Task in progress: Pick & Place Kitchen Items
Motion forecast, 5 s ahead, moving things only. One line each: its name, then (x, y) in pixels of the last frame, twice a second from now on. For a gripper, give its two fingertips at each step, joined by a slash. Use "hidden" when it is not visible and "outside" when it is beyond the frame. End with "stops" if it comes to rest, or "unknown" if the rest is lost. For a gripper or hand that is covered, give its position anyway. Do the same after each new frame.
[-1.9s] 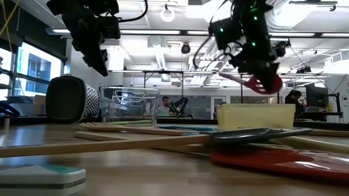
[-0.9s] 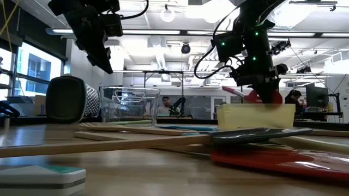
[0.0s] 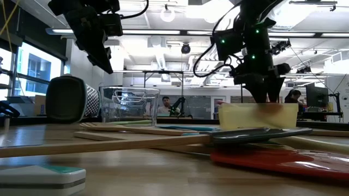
robot's left gripper: (111, 71)/(109, 66) (112, 71)/(109, 65) (110, 72)/(107, 66) (109, 72)/(106, 67) (109, 72)/(106, 67) (108, 72)/(106, 67) (107, 73)/(104, 68) (107, 73)/(104, 68) (103, 75)/(100, 70) (103, 75)/(99, 70) (100, 80)/(97, 75)
robot's right gripper: (264, 109)/(274, 103) (261, 92)/(270, 89) (257, 49)/(263, 60) (283, 53)/(280, 63) (263, 59)/(265, 81) outside outside outside outside outside outside

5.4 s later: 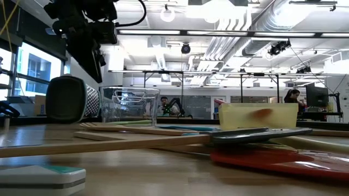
robot's left gripper: (100, 80)/(97, 76) (100, 80)/(96, 76) (100, 80)/(96, 76) (100, 80)/(96, 76) (104, 79)/(101, 74) (106, 78)/(102, 74) (107, 81)/(104, 76) stops

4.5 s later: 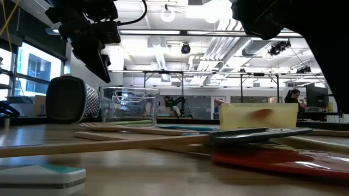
cream spatula: (316, 144) (316, 144) (316, 144) (316, 144) (312, 132) (301, 103) (290, 75) hidden hidden hidden hidden
robot's left gripper: (109, 80)/(105, 76) (109, 80)/(106, 75) (109, 80)/(105, 76) (109, 80)/(105, 76) (109, 80)/(105, 76) (109, 80)/(105, 76) (109, 52)/(100, 41) outside outside outside outside
robot's right gripper: outside outside outside outside outside outside (303, 84)/(311, 87) outside/(194, 0) outside outside outside

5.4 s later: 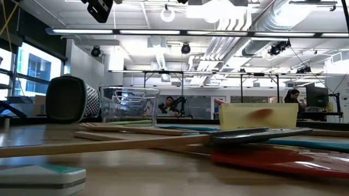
robot's left gripper: outside outside outside outside outside outside outside outside outside (57, 33)/(15, 5) (86, 51)/(61, 28)
robot's right gripper: outside outside/(136, 1) outside/(139, 8) outside/(138, 7) (118, 0)/(137, 14) (117, 9)/(135, 21) outside outside (221, 8)/(217, 54) outside/(269, 42) outside/(246, 42)

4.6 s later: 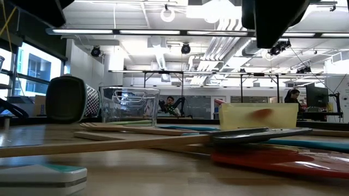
gray spatula with wooden handle: (166, 142) (166, 142) (166, 142) (166, 142) (166, 140) (164, 139) (164, 139) (153, 83) (146, 55) (140, 27) (133, 32)
robot's left gripper: (59, 22)/outside (92, 58)/(67, 35) (125, 103)/(102, 96) (122, 134)/(100, 133) (127, 157)/(112, 162) (115, 172)/(110, 175) (115, 157)/(110, 159) (132, 87)/(130, 86) (118, 25)/(117, 25) (125, 18)/(125, 20) (135, 31)/(137, 32)
robot's right gripper: outside/(264, 44) outside/(249, 39) outside/(285, 22) outside/(322, 7) outside/(296, 10) outside/(296, 10) outside/(294, 9) outside outside outside outside

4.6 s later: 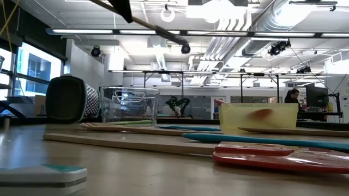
gray spatula with wooden handle: (139, 22) (131, 34) (123, 46) (117, 58) (121, 67) (124, 76) (127, 92) (130, 106) (130, 109) stops
slim teal utensil: (189, 128) (189, 128) (189, 128) (189, 128) (189, 128) (189, 128) (190, 128) (195, 129) (198, 129) stops
robot's left gripper: (129, 20)/(129, 21) (137, 38)/(140, 39) (139, 61)/(141, 61) (115, 59)/(118, 60) (102, 59)/(101, 59) (112, 64)/(109, 65) (119, 84)/(116, 85) (125, 96)/(119, 97) (127, 90)/(118, 93) (133, 76)/(123, 81) (81, 71)/(66, 64)

